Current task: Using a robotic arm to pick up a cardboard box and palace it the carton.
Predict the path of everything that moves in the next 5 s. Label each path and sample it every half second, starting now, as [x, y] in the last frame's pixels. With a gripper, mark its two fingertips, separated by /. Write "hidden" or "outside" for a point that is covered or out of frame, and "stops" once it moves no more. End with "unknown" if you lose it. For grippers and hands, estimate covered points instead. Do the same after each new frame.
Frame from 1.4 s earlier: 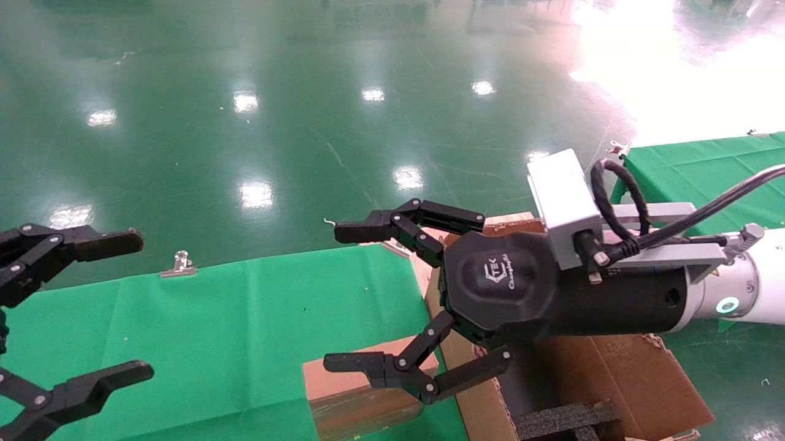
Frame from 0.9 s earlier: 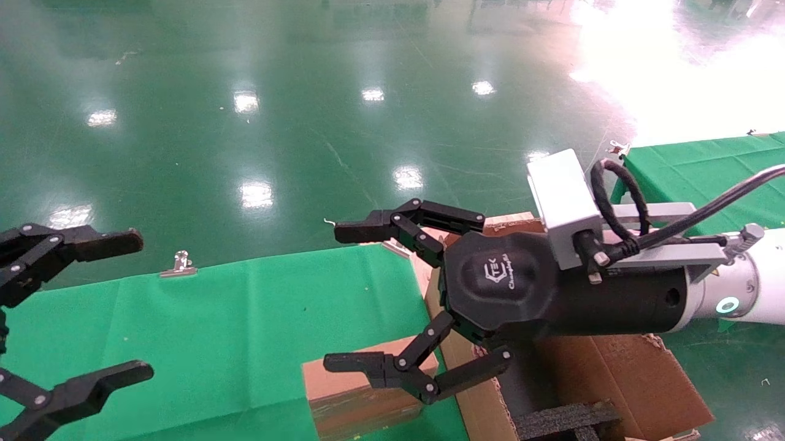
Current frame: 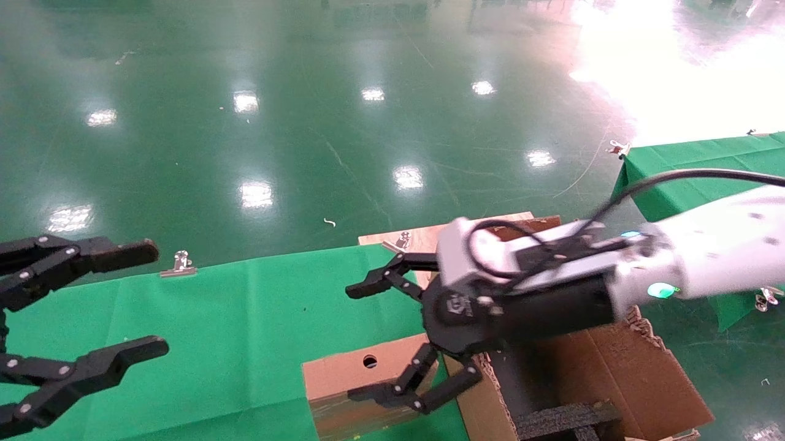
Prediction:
small brown cardboard box: [370, 388] [370, 388] [370, 388] [370, 388] [370, 393] [367, 382] [361, 288] [428, 202] [572, 232] [595, 277] [610, 302]
robot's left gripper: [62, 366]/[55, 269] [76, 335]/[72, 288] [79, 315]/[78, 304] [79, 316]/[78, 303] [76, 336]/[71, 287] [61, 367]/[54, 269] [50, 383]/[42, 261] stops
robot's right gripper: [349, 396]/[343, 315] [373, 409]/[357, 345] [400, 403]/[375, 348] [404, 405]/[377, 353] [399, 403]/[377, 360] [387, 380]/[376, 357] [380, 271]/[373, 256] [447, 186]/[444, 171] [579, 214]/[577, 201] [627, 277]/[626, 264] [624, 279]/[625, 266]

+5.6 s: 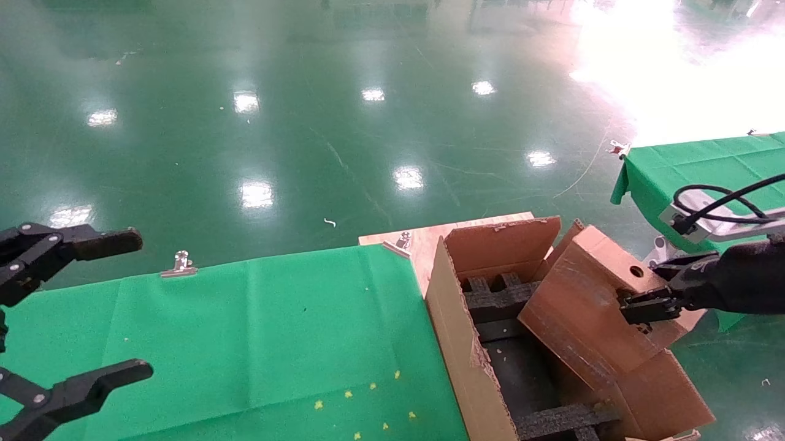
small brown cardboard box: [607, 307] [619, 314] [617, 301] [607, 332] [618, 331] [616, 330] [608, 327] [600, 324] [592, 325] [586, 342] [582, 354]
robot's right gripper: [621, 288]/[629, 281] [627, 295]/[635, 290] [620, 290]/[629, 286] [610, 314]/[619, 310] [628, 306]/[638, 303] [622, 298]/[632, 296] [615, 266]/[625, 263] [606, 278]/[616, 276] [597, 304]/[606, 302] [587, 331]/[596, 329] [584, 354]/[593, 352]

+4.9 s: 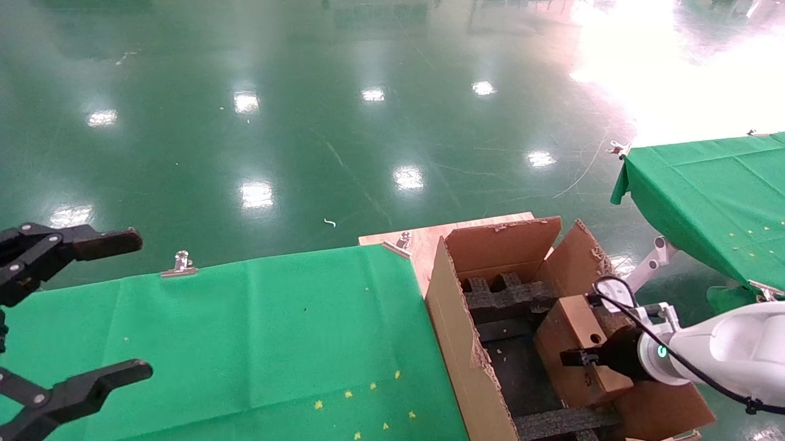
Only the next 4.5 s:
small brown cardboard box: [583, 353] [581, 356] [578, 356] [577, 354] [556, 358] stops
robot's right gripper: [584, 350]/[593, 349] [579, 356]/[588, 355] [574, 355]/[583, 353] [571, 346]/[590, 342] [546, 290]/[580, 284] [470, 189]/[509, 185] [458, 182]/[498, 179] [433, 222]/[471, 212] [384, 271]/[418, 249] [332, 312]/[356, 262]

